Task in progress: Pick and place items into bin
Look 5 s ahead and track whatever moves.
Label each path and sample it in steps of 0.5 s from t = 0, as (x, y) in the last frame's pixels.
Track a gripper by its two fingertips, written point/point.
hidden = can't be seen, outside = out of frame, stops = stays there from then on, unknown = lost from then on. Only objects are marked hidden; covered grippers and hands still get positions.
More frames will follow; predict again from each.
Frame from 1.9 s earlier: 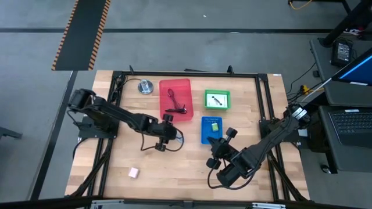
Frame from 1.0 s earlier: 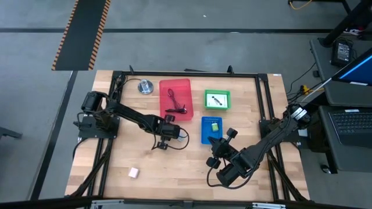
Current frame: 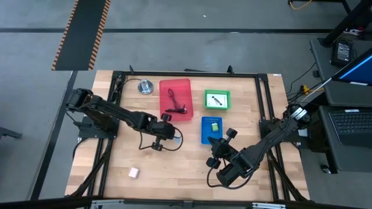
light blue coiled cable: (176, 135) (174, 126) (174, 119) (176, 100) (176, 91) (177, 95) stops
robot's left gripper: (171, 134)/(171, 134) (172, 124)/(171, 124) (173, 121)/(173, 121) (177, 103)/(177, 103) (174, 93)/(174, 93) (175, 96)/(175, 96) (175, 95)/(176, 98) (169, 119)/(168, 122) (156, 150)/(155, 156) (135, 171)/(136, 174) (136, 168)/(139, 173)

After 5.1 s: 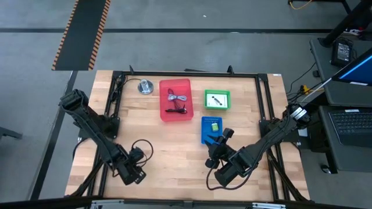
robot's left gripper: (135, 168)/(139, 173) (131, 169)/(137, 173) (131, 169)/(137, 173) (130, 169)/(135, 174) (129, 169)/(133, 174) (129, 168)/(134, 174) (129, 165)/(135, 172) (127, 166)/(132, 173) (123, 163)/(129, 170) (122, 168)/(130, 174) (118, 170)/(126, 174)

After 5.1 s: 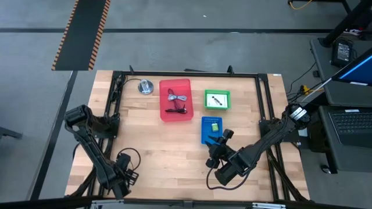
pink wall charger: hidden hidden hidden hidden (154, 158) (167, 157) (179, 153) (190, 146) (201, 135) (209, 130) (210, 132)
robot's left gripper: (118, 168)/(127, 172) (121, 171)/(128, 175) (128, 170)/(133, 174) (139, 160)/(143, 167) (152, 154)/(153, 162) (170, 152)/(169, 161) (181, 152)/(179, 161) (193, 142)/(190, 150) (204, 130)/(202, 137) (213, 129)/(211, 136) (212, 130)/(210, 137)
robot's right gripper: (206, 141)/(208, 137) (206, 141)/(208, 137) (206, 141)/(208, 137) (206, 141)/(208, 137) (208, 147)/(210, 143) (213, 158)/(214, 154) (214, 160)/(215, 156) (214, 160)/(215, 155) (214, 160)/(215, 155) (213, 157)/(214, 153) (213, 157)/(214, 152)

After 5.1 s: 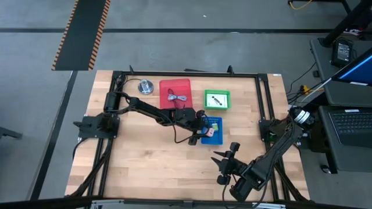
robot's left gripper: (212, 129)/(210, 137) (212, 127)/(210, 136) (213, 129)/(211, 137) (186, 130)/(186, 130) (165, 122)/(165, 122) (153, 120)/(153, 120) (148, 115)/(148, 115) (148, 111)/(148, 111) stops
robot's right gripper: (213, 157)/(214, 152) (212, 157)/(214, 153) (212, 157)/(214, 153) (210, 149)/(211, 146) (203, 139)/(203, 139) (196, 129)/(196, 129) (213, 115)/(213, 115) (233, 113)/(233, 113) (231, 121)/(231, 121) (231, 124)/(231, 124) (231, 124)/(231, 124)

